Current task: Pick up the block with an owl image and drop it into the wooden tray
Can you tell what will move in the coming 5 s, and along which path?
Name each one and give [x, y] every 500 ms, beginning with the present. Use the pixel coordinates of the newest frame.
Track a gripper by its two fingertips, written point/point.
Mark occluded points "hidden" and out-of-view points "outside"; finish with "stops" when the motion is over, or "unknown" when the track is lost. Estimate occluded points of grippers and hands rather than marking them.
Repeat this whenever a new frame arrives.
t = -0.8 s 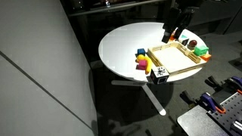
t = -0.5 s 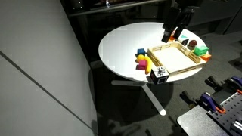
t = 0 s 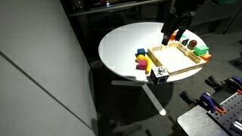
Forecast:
black owl block: [160, 75] [160, 75] [160, 75] [160, 75] [160, 75] [160, 75] [160, 75] [159, 75] [160, 72] [165, 59] [174, 52]
robot gripper: [164, 45]/[177, 40] [162, 51]/[176, 45] [158, 58]/[173, 50] [155, 63]/[170, 56] [154, 67]/[168, 60] [152, 71]/[166, 64] [152, 75]/[166, 68] [154, 73]/[161, 70] [157, 69]/[161, 67] [162, 55]/[166, 53] [170, 47]/[175, 45]

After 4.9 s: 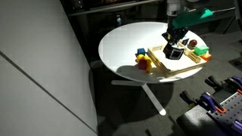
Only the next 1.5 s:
black owl block: [174, 52] [178, 54] [182, 56] [186, 58]
robot gripper: [170, 47]/[174, 45] [170, 45]/[178, 45] [170, 43]/[181, 45] [171, 41]/[184, 45]

